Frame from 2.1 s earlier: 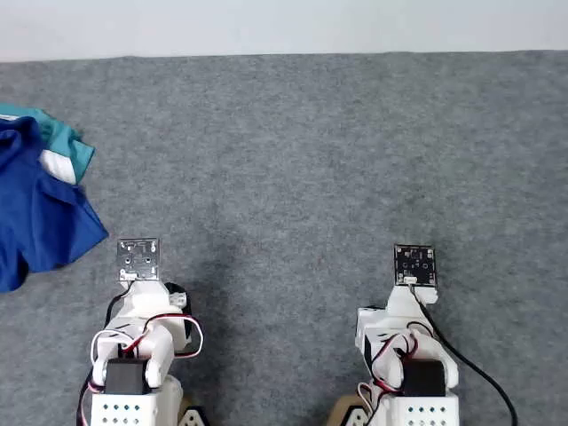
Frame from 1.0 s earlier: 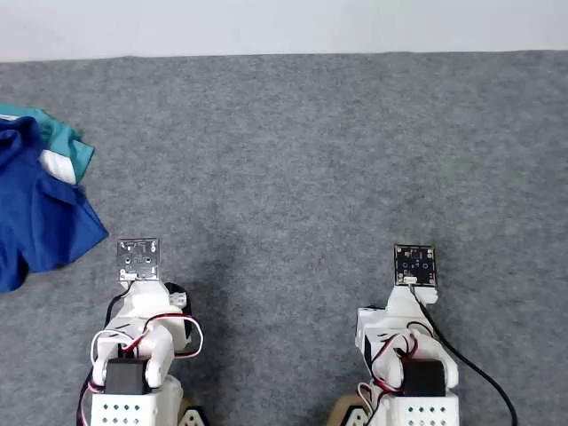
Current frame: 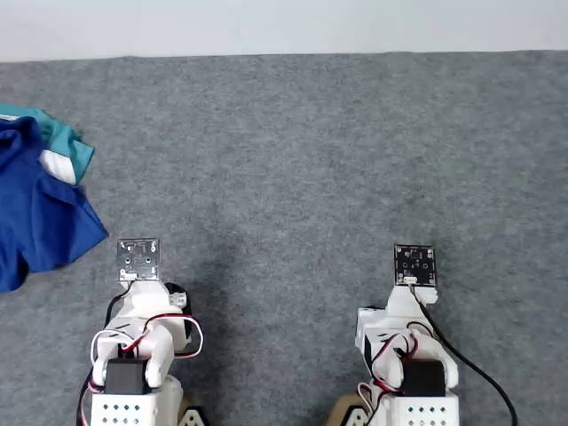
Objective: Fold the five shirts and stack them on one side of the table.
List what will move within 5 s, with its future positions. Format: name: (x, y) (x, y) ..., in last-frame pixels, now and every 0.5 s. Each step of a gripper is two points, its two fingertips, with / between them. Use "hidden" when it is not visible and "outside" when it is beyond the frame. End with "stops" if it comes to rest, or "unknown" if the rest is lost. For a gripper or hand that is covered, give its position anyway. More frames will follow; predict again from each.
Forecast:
royal blue shirt: (35, 211) (35, 211) (35, 211) (35, 211) (36, 211) (50, 196) (59, 186) stops
left gripper: (158, 289)/(149, 291) (158, 289)/(149, 291) (158, 289)/(149, 291) (158, 289)/(149, 291) (158, 289)/(149, 291) (158, 289)/(149, 291) (159, 289)/(150, 291) (160, 289)/(151, 291) (179, 290)/(169, 291) (190, 259)/(162, 263) (133, 248)/(103, 255)

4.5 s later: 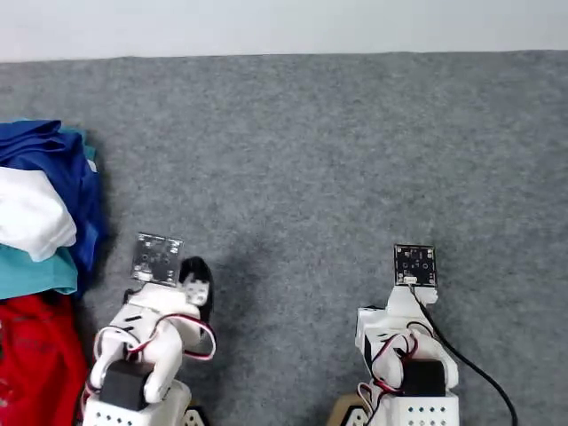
white printed T-shirt: (30, 211) (30, 211) (30, 211) (30, 211) (30, 211) (31, 211) (34, 202) (63, 175) (192, 162) (231, 179) (249, 202)
royal blue shirt: (59, 186) (59, 186) (59, 186) (59, 186) (59, 186) (59, 186) (62, 186) (75, 184) (103, 175) (112, 173) (116, 173)
left gripper: (190, 259)/(162, 263) (133, 248)/(103, 255) (76, 237)/(43, 246) (50, 232)/(14, 242) (45, 230)/(4, 239) (48, 238)/(9, 239) (53, 219)/(38, 213) (84, 153)/(73, 154) (184, 95)/(173, 96) (212, 125)/(202, 125) (221, 178)/(212, 175)

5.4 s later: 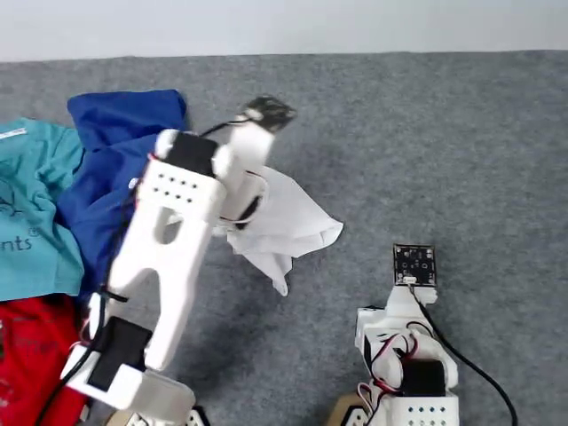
white printed T-shirt: (261, 217) (270, 213) (280, 218) (283, 217) (283, 217) (283, 217) (283, 217) (283, 217) (282, 216) (280, 212) (286, 213)
left gripper: (242, 212)/(233, 209) (322, 211)/(307, 202) (328, 225)/(287, 203) (259, 191)/(206, 178) (218, 195)/(168, 187) (152, 205)/(103, 204) (141, 206)/(91, 206) (141, 206)/(91, 206) (151, 206)/(101, 205) (208, 210)/(161, 201) (289, 224)/(249, 204)
right gripper: (390, 309)/(399, 309) (403, 286)/(412, 287) (410, 275)/(419, 275) (388, 276)/(398, 274) (374, 272)/(388, 267) (313, 276)/(339, 265) (296, 278)/(327, 267) (300, 280)/(322, 272) (317, 271)/(326, 267) (354, 245)/(363, 242) (389, 241)/(398, 240)

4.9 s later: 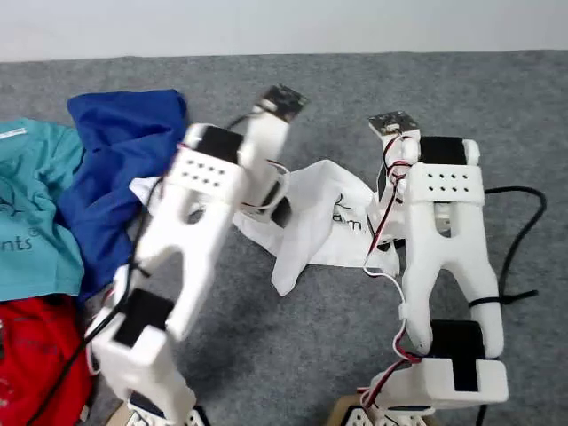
white printed T-shirt: (286, 213) (286, 213) (286, 213) (286, 211) (286, 200) (286, 180) (294, 167) (280, 210) (247, 285) (270, 258) (293, 232)
left gripper: (284, 223)/(243, 203) (311, 229)/(274, 208) (318, 226)/(292, 211) (311, 212)/(299, 205) (305, 176)/(296, 172) (261, 112)/(252, 110) (201, 52)/(202, 65) (117, 114)/(122, 134) (14, 250)/(14, 266) (82, 158)/(88, 178) (164, 84)/(173, 104)
right gripper: (389, 241)/(398, 240) (389, 241)/(398, 240) (387, 246)/(396, 244) (386, 248)/(395, 247) (391, 242)/(400, 240) (421, 209)/(430, 208) (466, 162)/(478, 162) (498, 178)/(513, 170) (521, 234)/(538, 213) (490, 208)/(505, 195) (463, 179)/(475, 174)

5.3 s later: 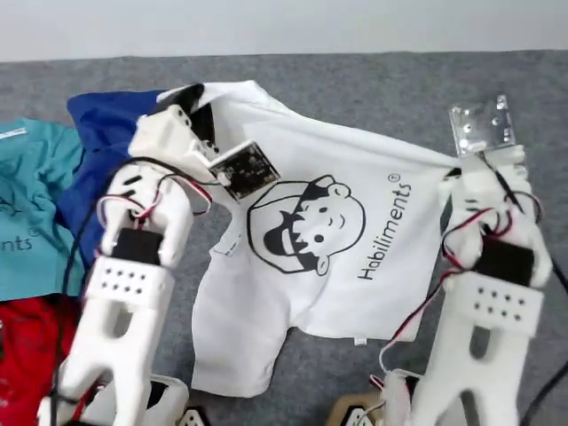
white printed T-shirt: (299, 231) (304, 224) (305, 248) (300, 264) (300, 272) (300, 272) (299, 264) (275, 223) (237, 162) (82, 268) (138, 237)
left gripper: (202, 86)/(209, 104) (217, 64)/(223, 80) (227, 122)/(236, 144) (195, 185)/(202, 195) (202, 245)/(195, 245) (214, 249)/(206, 250) (196, 202)/(188, 202) (132, 117)/(139, 130) (43, 16)/(73, 51) (0, 151)/(0, 169) (46, 60)/(70, 87)
right gripper: (458, 170)/(469, 165) (455, 149)/(466, 146) (457, 178)/(467, 176) (447, 201)/(457, 200) (441, 213)/(451, 212) (441, 213)/(451, 212) (448, 208)/(458, 207) (467, 203)/(480, 199) (494, 199)/(510, 191) (525, 225)/(536, 225) (500, 264)/(512, 264)

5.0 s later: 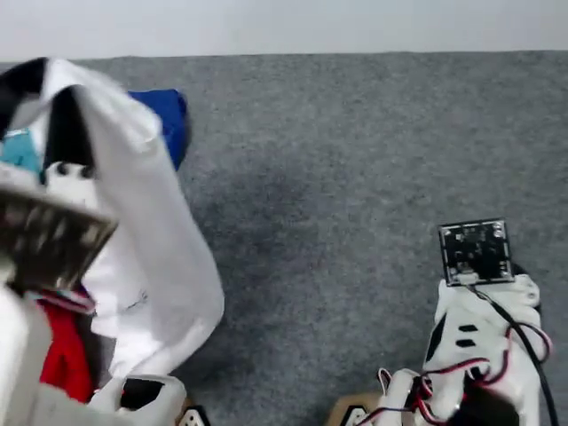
white printed T-shirt: (138, 237) (173, 250) (175, 256) (174, 256) (173, 257) (172, 256) (175, 243) (184, 210) (197, 198) (221, 231) (240, 257)
left gripper: (46, 60)/(70, 87) (173, 106)/(179, 119) (127, 144)/(121, 151) (126, 145)/(120, 153) (126, 147)/(119, 154) (125, 148)/(119, 155) (108, 124)/(107, 132) (57, 75)/(70, 88) (23, 71)/(46, 94) (36, 117)/(58, 144) (47, 154)/(67, 184)
right gripper: (500, 264)/(512, 264) (411, 251)/(426, 250) (307, 255)/(342, 238) (275, 268)/(305, 252) (243, 281)/(269, 265) (230, 276)/(247, 264) (257, 225)/(265, 219) (321, 160)/(331, 155) (388, 149)/(401, 142) (413, 192)/(432, 178) (434, 226)/(456, 208)

